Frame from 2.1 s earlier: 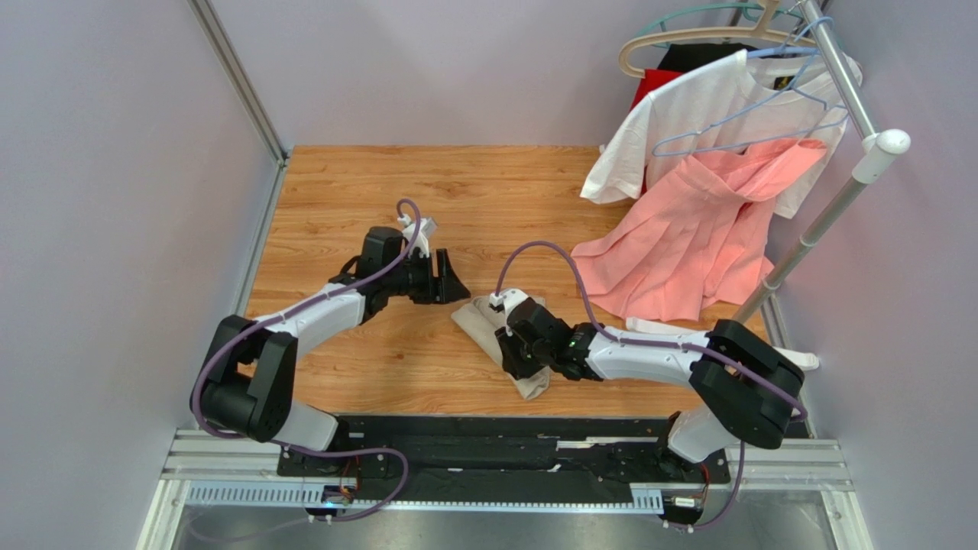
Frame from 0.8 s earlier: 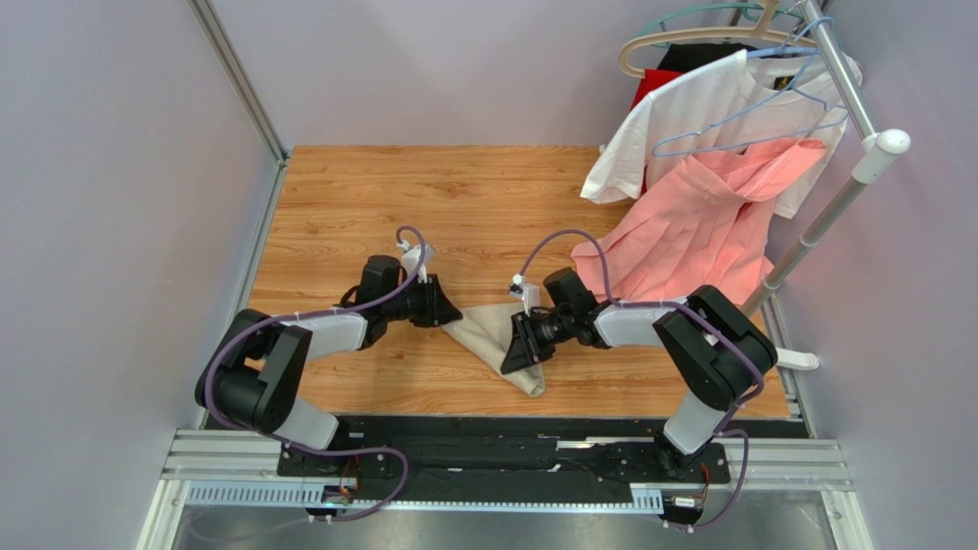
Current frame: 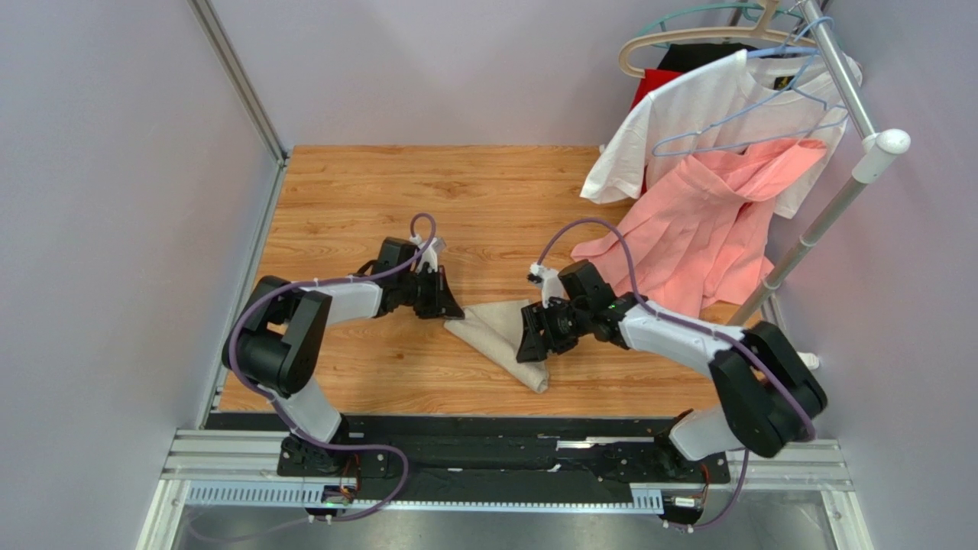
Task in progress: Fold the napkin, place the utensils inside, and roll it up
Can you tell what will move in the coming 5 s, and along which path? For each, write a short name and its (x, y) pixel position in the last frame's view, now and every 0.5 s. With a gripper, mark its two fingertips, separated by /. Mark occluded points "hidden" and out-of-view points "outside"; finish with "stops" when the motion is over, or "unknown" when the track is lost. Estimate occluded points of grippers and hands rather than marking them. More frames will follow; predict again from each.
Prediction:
robot's left gripper: (463, 315)/(463, 315) (464, 315)/(464, 315) (464, 315)/(464, 315) (452, 302)/(468, 299) (453, 303)/(468, 301) (463, 289)/(478, 288) (481, 289)/(486, 289) (484, 291)/(484, 291) (481, 296)/(481, 296) stops
robot's right gripper: (518, 358)/(536, 350) (517, 378)/(541, 356) (529, 388)/(544, 373) (526, 384)/(528, 382) (525, 379)/(527, 378) (523, 377)/(525, 377) (526, 377)/(527, 376) (522, 371)/(544, 367) (520, 343)/(556, 326) (493, 356)/(516, 330) (501, 347)/(511, 336)

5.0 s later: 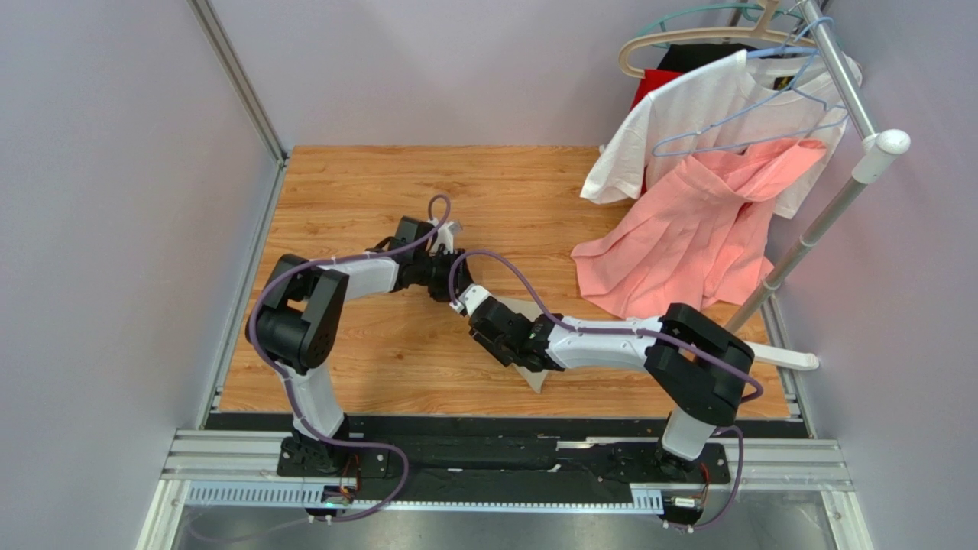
robot's left gripper: (474, 301)/(483, 300) (446, 298)/(463, 296) (450, 298)/(466, 298) (461, 303)/(464, 303) (464, 302)/(464, 302) (465, 304)/(465, 304) (466, 303)/(466, 303) (467, 303)/(467, 303) (445, 273)/(463, 271) (442, 295)/(460, 294) (450, 296)/(466, 294)
robot's right gripper: (501, 346)/(511, 336) (494, 347)/(501, 341) (492, 347)/(496, 344) (488, 345)/(492, 343) (485, 342)/(506, 331) (485, 339)/(511, 315) (477, 357)/(496, 327) (487, 351)/(498, 334) (489, 342)/(495, 336) stops

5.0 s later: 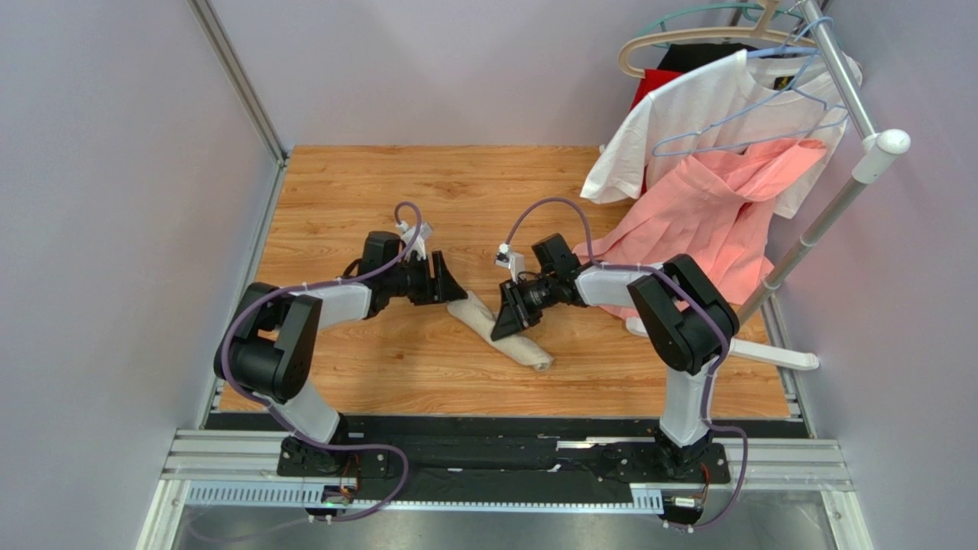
robot's left gripper: (452, 296)/(466, 295) (465, 301)/(465, 301) (468, 293)/(468, 293) (466, 298)/(466, 298) (467, 298)/(467, 298) (467, 298)/(467, 298) (442, 273)/(461, 269) (438, 286)/(457, 282) (450, 288)/(466, 284) (459, 290)/(474, 287) (471, 286)/(479, 285)
robot's right gripper: (492, 336)/(495, 335) (491, 338)/(499, 334) (494, 324)/(522, 306) (486, 343)/(509, 318) (489, 343)/(504, 324) stops

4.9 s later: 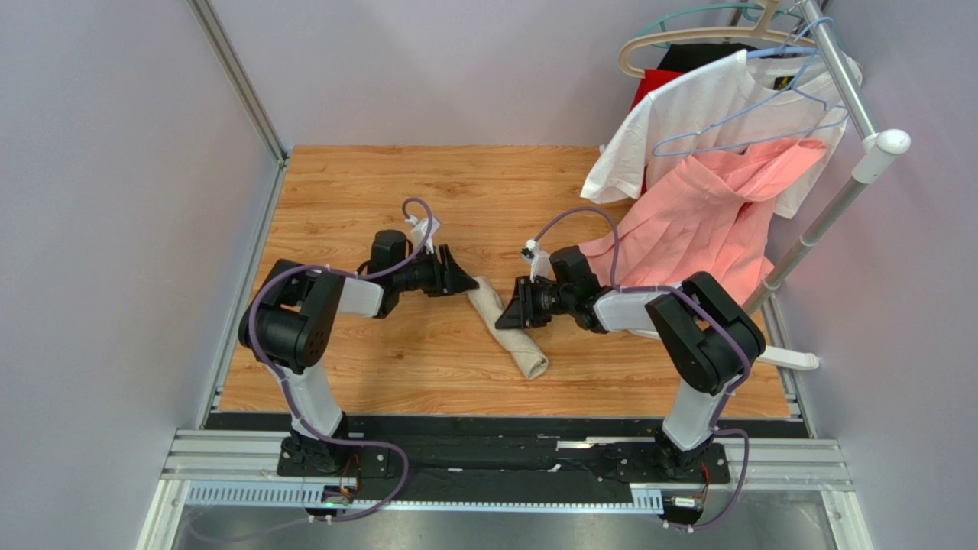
beige cloth napkin: (507, 327) (510, 328) (513, 328) (513, 328) (513, 328) (521, 322) (523, 308) (516, 274) (509, 251) stops
robot's left gripper: (470, 285)/(479, 284) (481, 285)/(481, 285) (486, 284)/(486, 284) (485, 284)/(485, 284) (484, 285)/(484, 285) (471, 277)/(487, 274) (458, 267)/(476, 264) (454, 270)/(472, 266) (447, 278)/(466, 272) (444, 278)/(465, 272) (428, 271)/(451, 265)
robot's right gripper: (497, 323)/(501, 322) (495, 325)/(507, 324) (498, 323)/(528, 311) (491, 335)/(515, 314) (502, 337)/(514, 324) (513, 323)/(521, 318) (515, 309)/(523, 307) (511, 271)/(518, 270) (500, 251)/(509, 252) (488, 250)/(524, 252) (495, 245)/(535, 243)

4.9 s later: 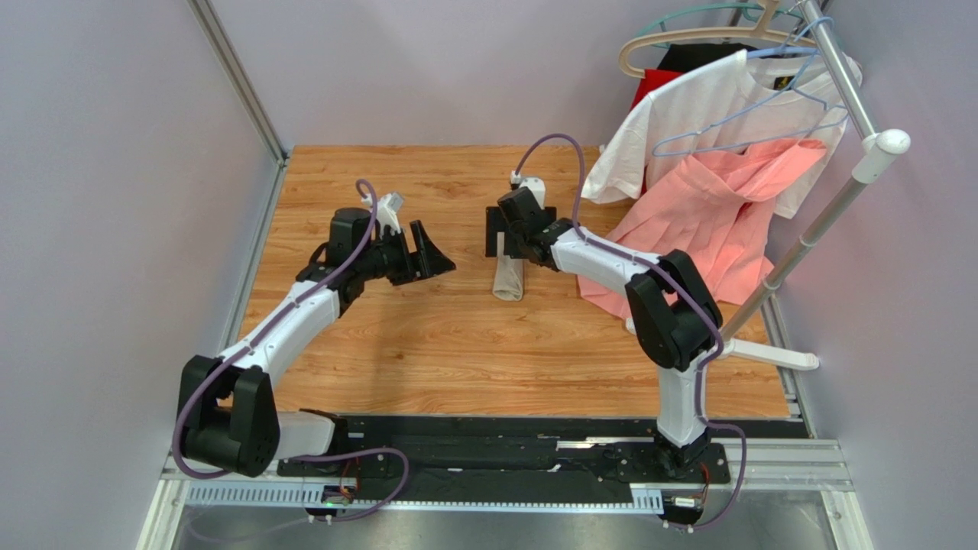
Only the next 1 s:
robot's left gripper: (431, 271)/(453, 265) (382, 260)/(407, 254) (339, 266)/(374, 271)
robot's right gripper: (495, 246)/(535, 246) (513, 255)/(558, 246) (617, 262)/(662, 268)

